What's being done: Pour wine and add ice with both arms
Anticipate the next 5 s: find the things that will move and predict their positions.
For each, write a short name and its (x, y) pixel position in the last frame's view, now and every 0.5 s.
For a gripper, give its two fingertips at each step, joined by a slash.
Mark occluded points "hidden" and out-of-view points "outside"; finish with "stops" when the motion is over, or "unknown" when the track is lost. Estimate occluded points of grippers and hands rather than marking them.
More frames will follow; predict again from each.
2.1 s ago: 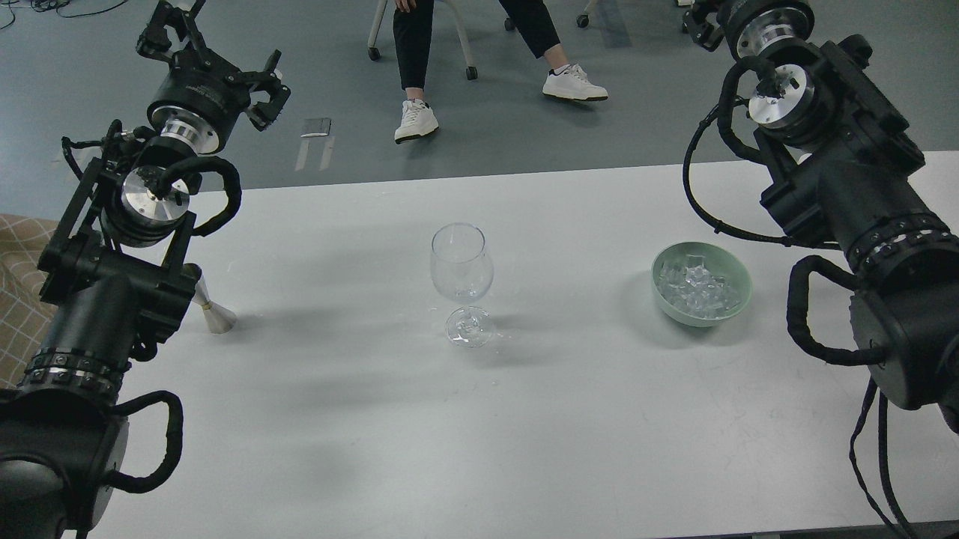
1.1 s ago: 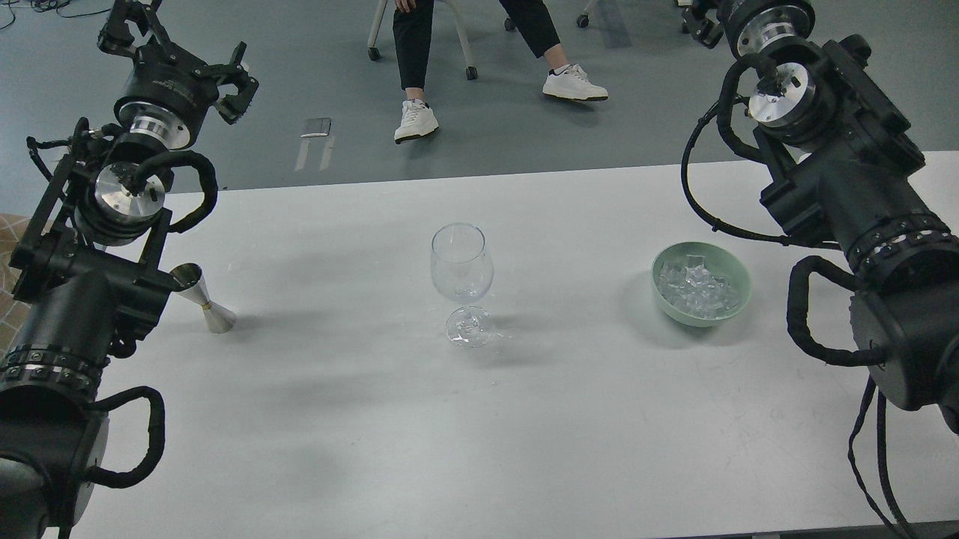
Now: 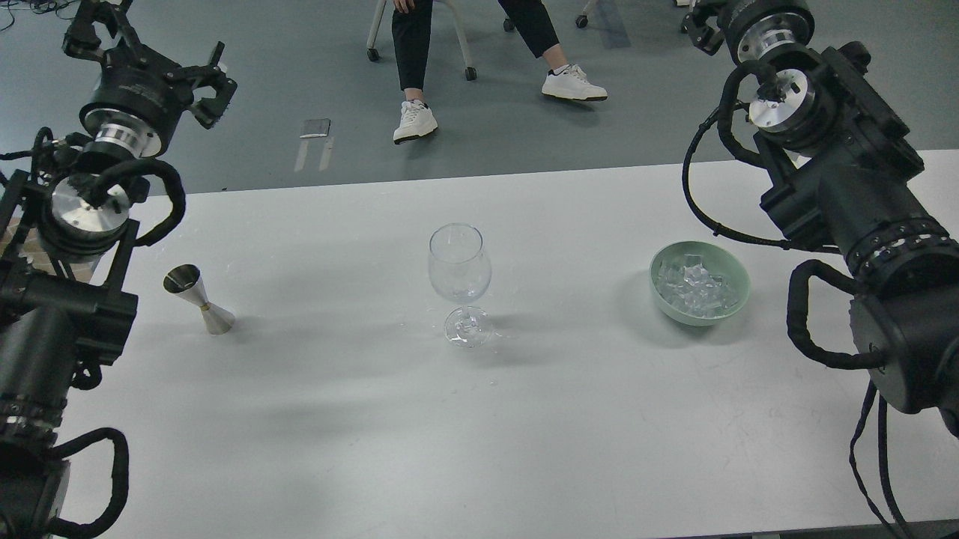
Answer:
steel jigger: (201, 299) (201, 299) (201, 299) (201, 299) (201, 299) (201, 299) (199, 298) (186, 280) (172, 228) (190, 162) (272, 156)
robot's left gripper: (117, 1)/(200, 48) (53, 137)/(148, 169) (101, 286)/(177, 298) (150, 322)/(191, 323) (169, 305)/(210, 307) (178, 291)/(218, 291) (191, 273)/(220, 274) (180, 263)/(201, 263) (172, 208)/(172, 208) (204, 144)/(204, 144) (307, 147)/(307, 147)
robot's right gripper: outside outside outside/(705, 28) outside/(705, 38) outside/(706, 40) outside/(707, 46) outside/(717, 48) outside/(723, 53) (778, 2)/(723, 59) (779, 12)/(724, 68) (806, 19)/(749, 74)

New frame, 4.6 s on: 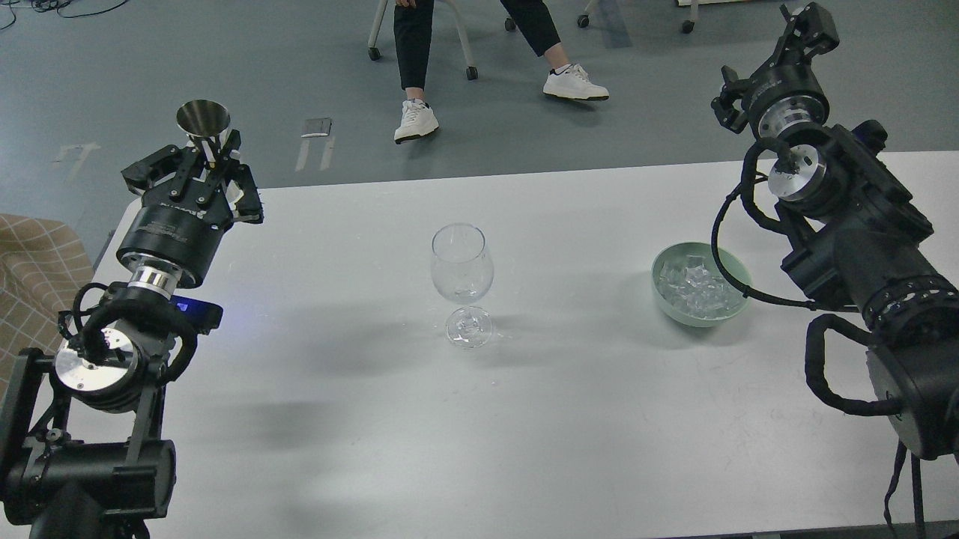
steel jigger: (210, 145) (298, 160) (364, 175) (397, 189) (396, 194) (392, 192) (399, 198) (407, 204) (410, 205) (407, 197) (400, 183)
robot's left gripper: (231, 129)/(231, 129) (322, 152)/(322, 152) (391, 167)/(391, 167) (406, 175)/(406, 175) (406, 172)/(406, 172) (401, 171)/(401, 171) (418, 175)/(418, 175) (411, 181)/(411, 181) (422, 185)/(422, 185) (425, 165)/(425, 165) (413, 159)/(413, 159)
robot's right gripper: (788, 11)/(732, 67) (808, 18)/(751, 74) (809, 17)/(751, 73) (819, 17)/(761, 73) (819, 17)/(761, 73) (825, 11)/(766, 68) (830, 4)/(769, 61) outside/(770, 50) outside/(776, 53) outside/(779, 51) outside/(784, 54)

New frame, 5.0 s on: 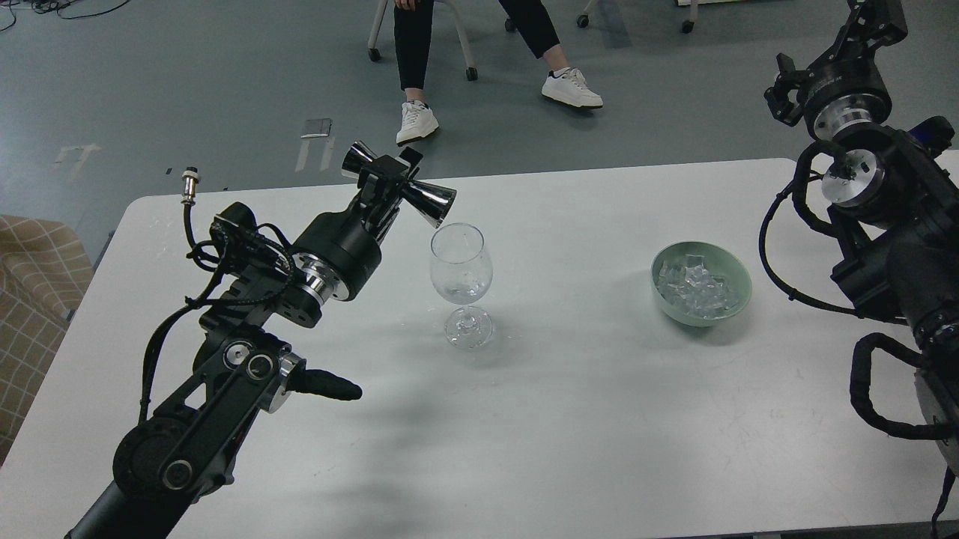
steel jigger: (400, 183) (317, 193) (235, 203) (212, 223) (248, 252) (259, 269) stops
robot's left gripper: (413, 159)/(413, 159) (341, 118)/(341, 118) (194, 163)/(194, 163) (234, 215)/(239, 215) (225, 226)/(265, 227) (229, 226)/(271, 228) (178, 168)/(239, 173) (165, 68)/(241, 97) (177, 38)/(245, 88) (141, 37)/(213, 85) (147, 59)/(219, 104)
robot's right gripper: outside/(784, 54) (847, 1)/(785, 59) (850, 11)/(788, 68) (884, 24)/(821, 81) (875, 27)/(814, 83) (878, 27)/(816, 83) (877, 22)/(814, 79) outside/(804, 9) outside/(738, 11) (651, 165)/(698, 146) (677, 243)/(721, 216)

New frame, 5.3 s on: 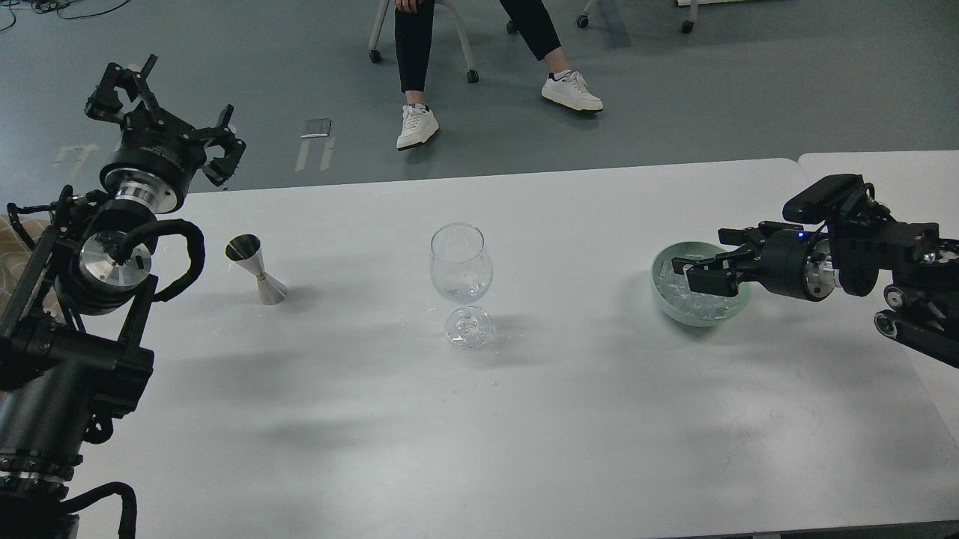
clear ice cube: (694, 268) (694, 268) (693, 268) (692, 270) (691, 271) (695, 269) (704, 265) (638, 202) (528, 170) (452, 206) (445, 215)
robot's left gripper: (152, 60)/(224, 105) (154, 72)/(224, 116) (154, 75)/(224, 118) (148, 77)/(218, 120) (142, 77)/(213, 120) (141, 82)/(212, 124) (139, 82)/(210, 124) (145, 78)/(215, 121) (138, 75)/(209, 119) stops
robot's right gripper: (677, 271)/(719, 244) (681, 281)/(713, 259) (684, 284)/(708, 267) (683, 286)/(707, 270) (679, 283)/(697, 272) (683, 281)/(690, 276) (703, 259)/(711, 254) (667, 148)/(676, 143) (521, 161)/(531, 154) (431, 206)/(440, 197) (432, 214)/(441, 205)

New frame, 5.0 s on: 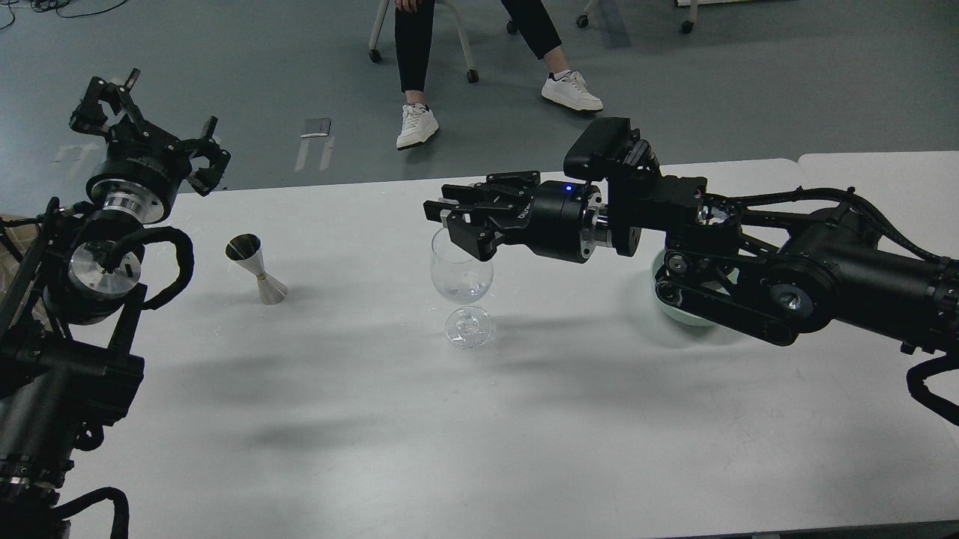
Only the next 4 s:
clear ice cube: (445, 216) (448, 219) (464, 281) stops
robot's left gripper: (134, 74)/(207, 117) (134, 75)/(206, 118) (133, 75)/(205, 118) (138, 70)/(211, 115) (141, 41)/(217, 89) (127, 41)/(207, 84) (161, 56)/(237, 97) (218, 72)/(284, 116) (259, 77)/(319, 123)
robot's right gripper: (432, 215)/(441, 206) (433, 219)/(449, 204) (432, 220)/(452, 200) (432, 75)/(482, 54) outside outside outside/(680, 31) outside/(661, 38) outside/(655, 42)

